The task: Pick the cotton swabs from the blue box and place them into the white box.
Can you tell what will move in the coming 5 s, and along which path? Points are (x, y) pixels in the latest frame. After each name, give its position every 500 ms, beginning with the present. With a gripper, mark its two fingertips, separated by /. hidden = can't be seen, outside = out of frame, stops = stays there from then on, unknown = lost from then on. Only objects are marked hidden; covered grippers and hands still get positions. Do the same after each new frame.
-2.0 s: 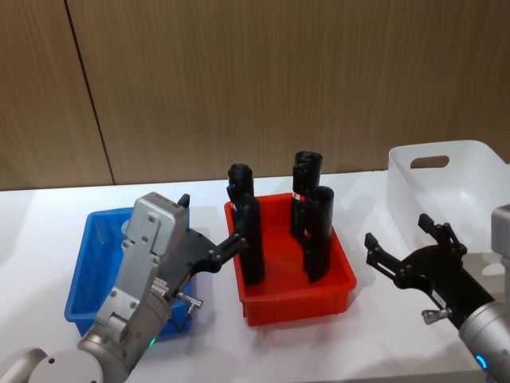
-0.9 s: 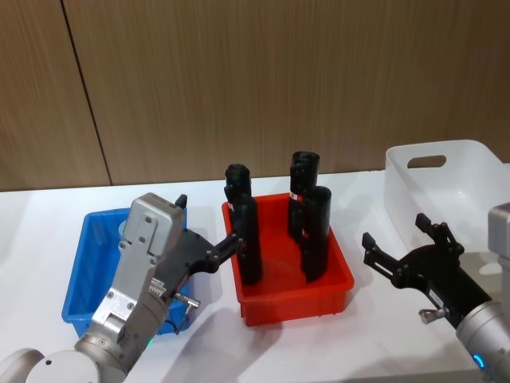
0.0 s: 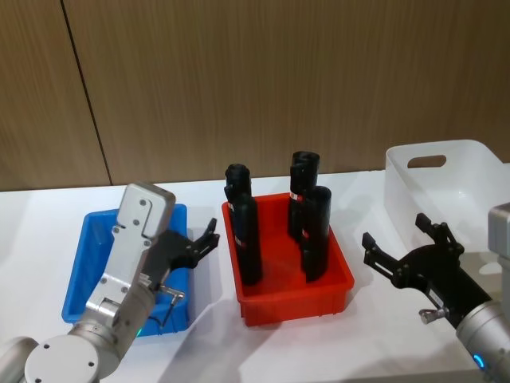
cotton swab jar with blue lid: hidden hidden (138, 282) (138, 282) (138, 282) (138, 282) (139, 281) (142, 280) (145, 267) (147, 251) (163, 223)
robot's left gripper: (159, 208)/(211, 227) (129, 229)/(182, 242) (105, 256)/(157, 263) (97, 266)/(146, 271) (97, 264)/(143, 269) (105, 263)/(149, 268) (115, 263)/(157, 269) (126, 265)/(161, 270) (130, 268)/(158, 272) (127, 252)/(156, 259) (152, 200)/(182, 212)

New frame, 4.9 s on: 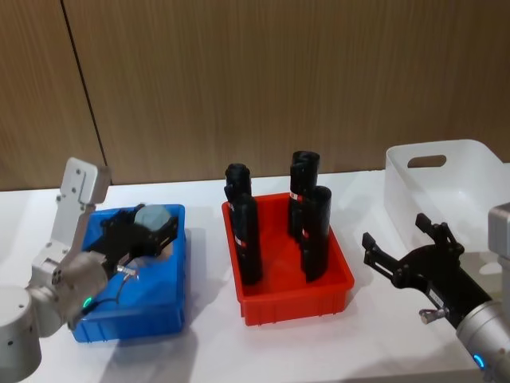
cotton swab jar with blue lid: (155, 232) (200, 192) (252, 171) (279, 163) (289, 159) (299, 161) (303, 161) (306, 161) stops
robot's left gripper: (144, 212)/(174, 222) (191, 168)/(221, 182) (244, 145)/(273, 160) (267, 137)/(294, 149) (279, 134)/(305, 147) (295, 134)/(319, 150) (300, 135)/(324, 151) stops
robot's right gripper: (366, 236)/(418, 217) (366, 236)/(418, 217) (366, 236)/(418, 217) (366, 236)/(418, 217) (366, 236)/(418, 217) (366, 236)/(418, 217) (360, 237)/(410, 216) (343, 228)/(390, 204) (329, 211)/(373, 189) (312, 201)/(355, 180) (299, 196)/(341, 174)

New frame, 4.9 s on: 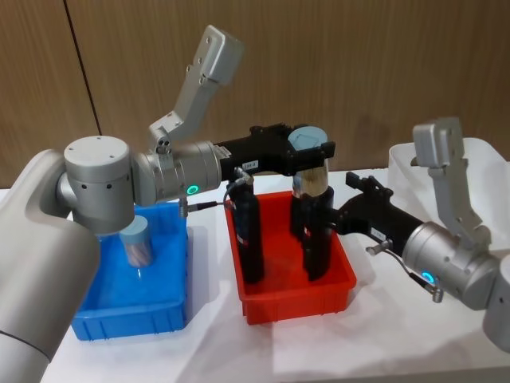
cotton swab jar with blue lid: (308, 161) (307, 161) (306, 161) (306, 159) (305, 157) (314, 158) (339, 162) (364, 165) (388, 180) (412, 203) (437, 226)
robot's right gripper: (302, 197)/(344, 175) (291, 190)/(333, 168) (282, 188)/(324, 165) (283, 181)/(312, 165) (283, 174)/(310, 160) (282, 173)/(309, 159) (295, 180)/(321, 167) (333, 184)/(359, 174) (390, 175)/(418, 168) (437, 168)/(466, 163) (448, 166)/(491, 161)

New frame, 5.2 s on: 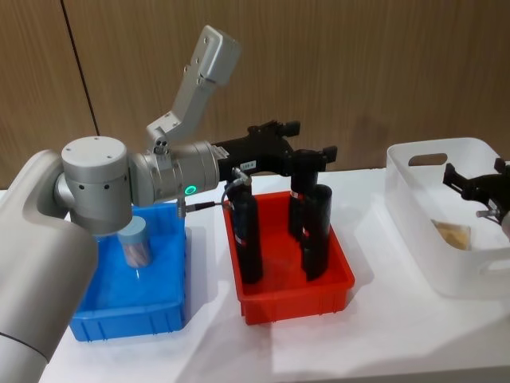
robot's left gripper: (296, 131)/(330, 156) (296, 131)/(330, 156) (296, 131)/(330, 156) (288, 137)/(324, 162) (261, 156)/(300, 182) (233, 174)/(276, 200) (207, 189)/(255, 215) (185, 203)/(237, 227) stops
robot's right gripper: (449, 166)/(496, 161) (449, 164)/(497, 159) (449, 163)/(496, 158) (446, 165)/(493, 160) (427, 182)/(475, 173) (405, 201)/(454, 188) (382, 221)/(432, 205) (366, 236)/(418, 217) (366, 236)/(418, 217) (367, 236)/(417, 217) (364, 235)/(411, 214)

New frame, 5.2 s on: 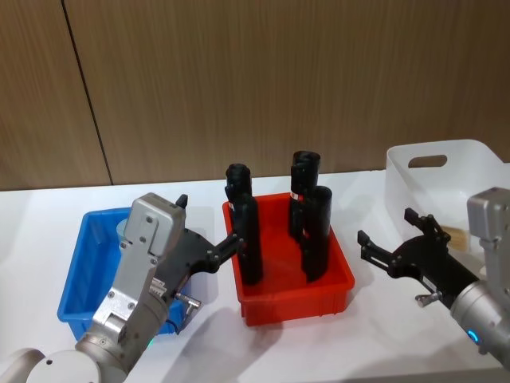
black folded umbrella: (316, 233) (316, 233) (316, 233) (316, 233) (316, 233) (316, 233) (316, 233) (317, 232) (319, 225) (330, 202) (340, 179)
black folded umbrella: (249, 239) (249, 239) (249, 239) (249, 239) (249, 239) (249, 239) (249, 239) (249, 239) (250, 239) (255, 239) (261, 239)
red plastic box: (287, 260) (287, 260) (287, 260) (287, 260) (287, 260) (287, 260) (287, 260) (287, 260) (288, 260) (294, 259) (300, 259)
robot's right gripper: (360, 233)/(404, 211) (347, 223)/(387, 201) (330, 217)/(365, 194) (314, 213)/(346, 191) (307, 209)/(338, 188) (303, 207)/(333, 187) (303, 207)/(332, 188) (302, 208)/(330, 190) (307, 203)/(324, 192) (312, 182)/(327, 173) (335, 148)/(352, 141)

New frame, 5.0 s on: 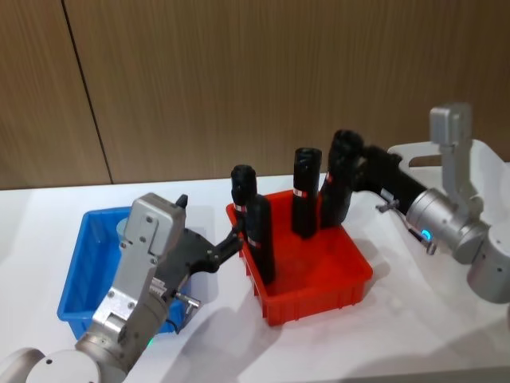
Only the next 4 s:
cotton swab jar with blue lid: hidden (448, 238) (448, 238) (448, 238) (443, 230) (437, 220) (437, 219) (441, 222) (441, 223)
black folded umbrella: (340, 179) (367, 154) (406, 140) (448, 138) (468, 184) (483, 241) (477, 242) stops
robot's right gripper: (335, 148)/(352, 141) (360, 122)/(379, 115) (399, 107)/(420, 100) (443, 105)/(465, 100) (473, 109)/(504, 103) (473, 112)/outside (476, 113)/outside (457, 132)/outside (425, 166)/(477, 153)

